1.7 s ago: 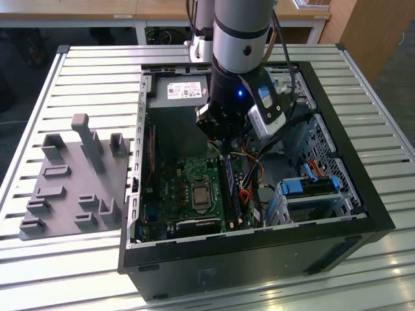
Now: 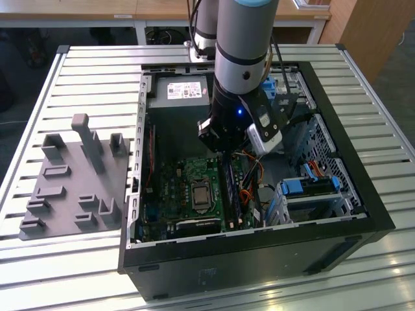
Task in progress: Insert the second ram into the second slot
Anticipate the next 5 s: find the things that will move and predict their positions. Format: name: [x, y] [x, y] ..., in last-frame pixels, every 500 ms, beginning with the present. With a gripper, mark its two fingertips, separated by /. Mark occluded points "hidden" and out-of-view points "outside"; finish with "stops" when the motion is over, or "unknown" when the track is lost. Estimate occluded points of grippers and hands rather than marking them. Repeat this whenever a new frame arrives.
black RAM stick: [228, 178] [228, 180] [228, 182] [228, 183] [227, 185] [227, 186] [227, 188] [227, 189] stops
black robot gripper: [226, 174]/[230, 174] [225, 176]/[230, 176] [225, 178]/[230, 178] [225, 180]/[230, 180] [225, 182]/[229, 182] [225, 183]/[229, 183] [224, 185]/[229, 185] [225, 186]/[229, 186] stops

